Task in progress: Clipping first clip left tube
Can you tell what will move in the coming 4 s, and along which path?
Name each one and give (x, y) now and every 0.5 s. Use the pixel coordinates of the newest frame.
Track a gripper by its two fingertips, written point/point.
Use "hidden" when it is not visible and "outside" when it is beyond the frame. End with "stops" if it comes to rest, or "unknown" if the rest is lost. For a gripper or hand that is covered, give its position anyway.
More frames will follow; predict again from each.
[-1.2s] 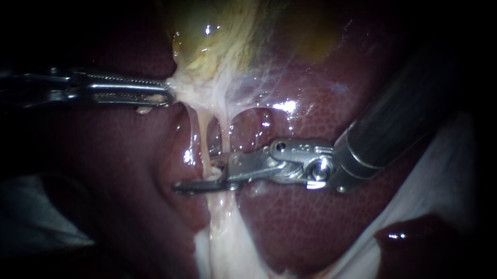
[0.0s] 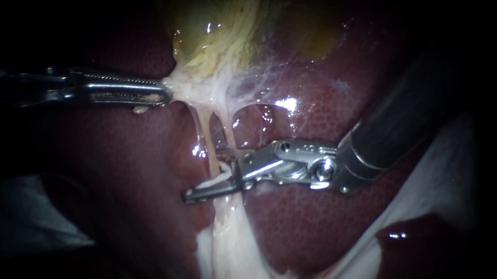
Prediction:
white surgical clip: (217, 175) (225, 175) (231, 176) (237, 177) (232, 187) (222, 197) (222, 205) (219, 209) (214, 210)
thick beige tissue tube: (212, 157) (213, 158) (213, 159) (212, 159) (207, 161) (209, 163) (207, 166) stops
right gripper: (214, 157)/(184, 197) (217, 157)/(194, 200) (217, 159)/(202, 201) (217, 161)/(210, 203) (206, 173)/(206, 215) (190, 186)/(197, 226) (187, 195)/(196, 236) (184, 202)/(193, 237) (180, 210)/(185, 229)

